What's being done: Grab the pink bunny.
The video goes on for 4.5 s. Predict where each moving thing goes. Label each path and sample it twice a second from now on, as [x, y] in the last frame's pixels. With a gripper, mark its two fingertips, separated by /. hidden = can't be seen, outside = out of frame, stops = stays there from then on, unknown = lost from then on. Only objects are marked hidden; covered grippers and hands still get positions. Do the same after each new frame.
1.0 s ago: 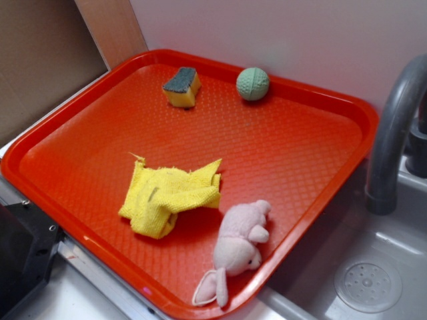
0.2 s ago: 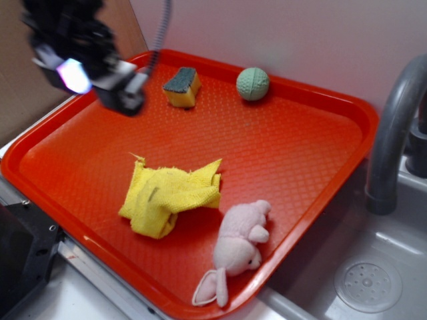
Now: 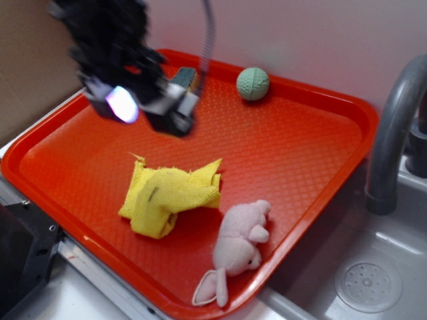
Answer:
pink plush bunny: [236, 248] [236, 248] [236, 248] [232, 226] [228, 204] [228, 197] [228, 195] [227, 194] [222, 189] [224, 178]
yellow cloth: [167, 197] [167, 197] [167, 197] [169, 191] [171, 185] [171, 185] [171, 185] [170, 185] [165, 183] [166, 177]
black robot gripper: [175, 133]/[127, 120] [223, 205]/[171, 196] [232, 259]/[179, 239] [229, 238]/[189, 223] [225, 217]/[199, 207] [137, 119]/[120, 112] [147, 111]/[143, 98] [217, 198]/[229, 150] [220, 239]/[228, 195] [232, 223]/[234, 189]

